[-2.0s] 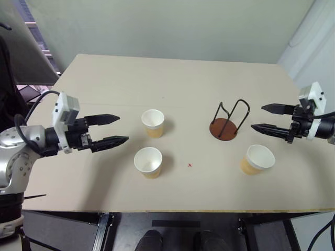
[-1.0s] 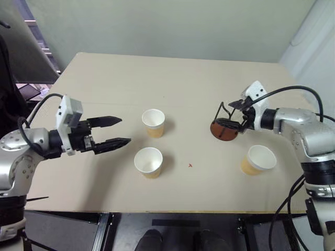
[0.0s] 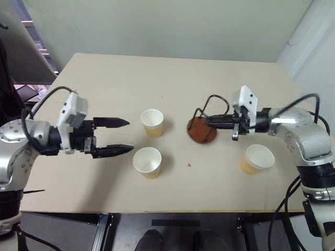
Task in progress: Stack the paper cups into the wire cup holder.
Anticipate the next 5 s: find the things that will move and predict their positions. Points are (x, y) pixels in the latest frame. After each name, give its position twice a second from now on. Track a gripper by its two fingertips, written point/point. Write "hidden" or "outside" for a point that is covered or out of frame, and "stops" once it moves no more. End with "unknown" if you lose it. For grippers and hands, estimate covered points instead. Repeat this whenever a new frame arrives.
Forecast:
wire cup holder with wooden base: (206, 122) (190, 156) (193, 161) stops
yellow and white paper cup: (256, 159) (256, 159) (256, 159) (256, 159) (256, 159) (256, 158) (247, 149) (212, 122) (202, 143) (193, 157) (193, 157)
left gripper: (130, 123)/(134, 147) (139, 140)/(135, 170) (140, 143)/(136, 173) (141, 137)/(137, 167) (143, 138)/(139, 167) (143, 138)/(140, 168) (141, 138)/(139, 167) (141, 139)/(139, 167) (140, 138)/(139, 167) (140, 129)/(139, 156) (155, 132)/(149, 154)
right gripper: (205, 119)/(205, 122) (199, 156)/(197, 163) (196, 163)/(201, 173) (211, 133)/(223, 164) (249, 146)/(255, 175) (258, 154)/(262, 176) (253, 151)/(249, 160) (223, 125)/(219, 135) (211, 137)/(214, 152) (215, 125)/(226, 156) (231, 122)/(235, 157)

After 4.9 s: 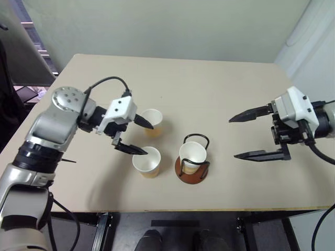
wire cup holder with wooden base: (193, 161) (193, 161) (196, 161) (197, 161) (197, 161) (197, 161) (197, 161) (197, 161) (200, 161) stops
yellow and white paper cup: (193, 157) (193, 157) (197, 158) (198, 158) (198, 158) (198, 158) (198, 158) (198, 158) (201, 159) stops
yellow and white paper cup: (148, 162) (148, 162) (149, 157) (178, 127) (195, 133) (195, 144) (202, 155) stops
yellow and white paper cup: (152, 123) (152, 123) (157, 123) (158, 122) (158, 122) (158, 122) (158, 122) (158, 122) (160, 122) (162, 123) (163, 120)
left gripper: (154, 129)/(148, 154) (157, 143)/(153, 157) (158, 145)/(157, 149) (190, 113)/(189, 116) (208, 120)/(206, 123) (209, 133)/(207, 136) (217, 131)/(203, 149) (165, 84)/(164, 107) (162, 97)/(162, 116) (164, 110)/(163, 113) (165, 108)/(164, 110)
right gripper: (229, 121)/(233, 156) (241, 123)/(242, 157) (264, 124)/(263, 162) (270, 122)/(266, 161) (266, 126)/(260, 164) (266, 127)/(259, 164) (268, 127)/(261, 165) (264, 123)/(258, 159) (264, 125)/(257, 162) stops

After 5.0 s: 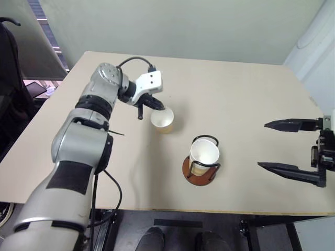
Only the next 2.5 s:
yellow and white paper cup: (163, 120) (199, 98) (200, 121) (200, 144) (204, 152) (204, 153)
left gripper: (165, 108)/(164, 110) (204, 79)/(204, 83) (208, 104)/(207, 107) (212, 129)/(210, 132) (209, 97)/(200, 120) (115, 119)/(114, 139)
right gripper: (264, 125)/(257, 163) (267, 122)/(260, 159) (271, 124)/(263, 162) (275, 126)/(265, 164) (267, 124)/(260, 162) (277, 135)/(275, 163)

